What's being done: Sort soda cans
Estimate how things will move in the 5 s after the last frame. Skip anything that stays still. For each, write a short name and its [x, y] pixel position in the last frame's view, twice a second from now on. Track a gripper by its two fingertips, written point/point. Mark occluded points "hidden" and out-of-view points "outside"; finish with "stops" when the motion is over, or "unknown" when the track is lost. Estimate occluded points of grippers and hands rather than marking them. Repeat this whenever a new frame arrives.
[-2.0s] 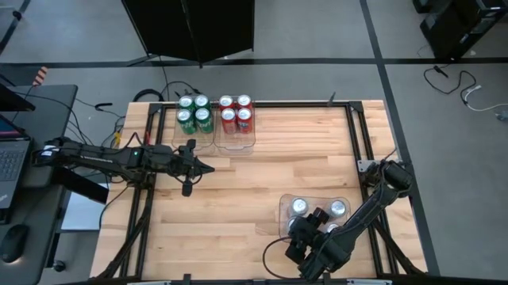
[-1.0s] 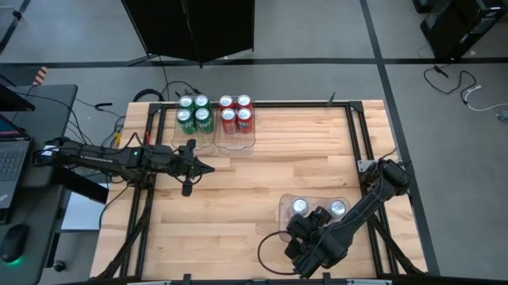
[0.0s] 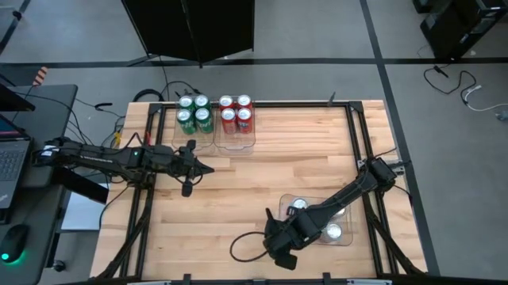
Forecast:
clear plastic tray: [315, 220] [312, 216] [300, 201] [289, 181] [285, 169] [285, 166] [285, 166] [285, 163] [285, 159] [285, 154] [288, 150]
silver soda can: [298, 207] [296, 201] [291, 183] [287, 164] [288, 155] [288, 154] [288, 154] [289, 151] [291, 146] [292, 142] [294, 138]
silver soda can: [298, 228] [296, 222] [283, 201] [273, 176] [270, 163] [270, 162] [270, 162] [271, 158] [272, 152] [274, 147] [276, 143]
silver soda can: [335, 210] [331, 208] [319, 202] [306, 192] [301, 185] [300, 184] [300, 184] [299, 181] [298, 177] [298, 172] [300, 167]
silver soda can: [331, 232] [323, 229] [305, 217] [287, 199] [279, 187] [279, 185] [279, 185] [278, 181] [277, 174] [276, 168] [279, 164]
robot's left gripper: [214, 171]/[214, 171] [214, 171]/[214, 171] [214, 171]/[214, 171] [214, 171]/[214, 171] [213, 171]/[213, 171] [213, 173]/[213, 173] [231, 194]/[231, 194] [262, 215]/[262, 215] [283, 203]/[283, 203] [275, 182]/[275, 182] [291, 204]/[291, 204]
robot's right gripper: [285, 242]/[285, 242] [278, 218]/[278, 218] [268, 183]/[268, 183] [267, 154]/[267, 154] [273, 136]/[273, 136] [273, 128]/[273, 128] [293, 151]/[293, 151] [302, 170]/[302, 170] [302, 169]/[302, 169] [303, 169]/[303, 169] [307, 164]/[307, 164]

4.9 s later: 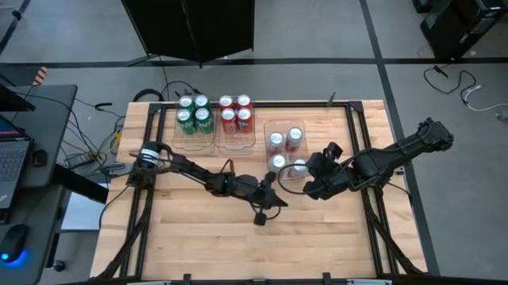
clear plastic tray: [287, 151] [291, 146] [291, 146] [283, 135] [279, 129] [278, 126] stops
silver soda can: [294, 139] [296, 134] [296, 134] [288, 123] [285, 117] [283, 115] stops
silver soda can: [275, 144] [279, 141] [279, 141] [271, 131] [268, 124] [267, 121] [267, 120] [266, 117] stops
silver soda can: [298, 169] [306, 162] [306, 162] [299, 149] [295, 143] [292, 140] [291, 140] [287, 140] stops
silver soda can: [277, 165] [286, 162] [286, 162] [279, 150] [274, 142] [274, 140] [271, 139] [267, 137] stops
robot's left gripper: [286, 205]/[286, 205] [298, 193]/[298, 193] [269, 180]/[269, 180] [247, 168]/[247, 168] [246, 168]/[246, 168] [246, 168]/[246, 168] [245, 168]/[245, 168] [242, 167]/[242, 167] [237, 172]/[237, 172] [226, 170]/[226, 170] [221, 163]/[221, 164]
robot's right gripper: [305, 166]/[305, 166] [310, 161]/[310, 161] [314, 183]/[314, 183] [301, 162]/[301, 162] [291, 147]/[291, 147] [297, 148]/[297, 148] [300, 148]/[300, 148] [294, 147]/[294, 147] [292, 149]/[292, 149] [282, 166]/[282, 166] [301, 162]/[301, 162]

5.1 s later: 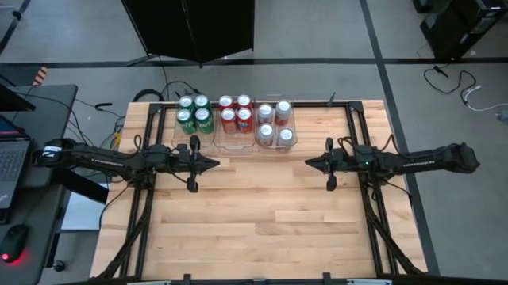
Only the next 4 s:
robot's left gripper: [220, 163]/[220, 163] [212, 162]/[212, 162] [201, 163]/[201, 163] [199, 159]/[199, 159] stops
robot's right gripper: [304, 162]/[304, 162] [313, 161]/[313, 161] [314, 162]/[314, 162] [314, 157]/[314, 157] [315, 152]/[315, 152] stops

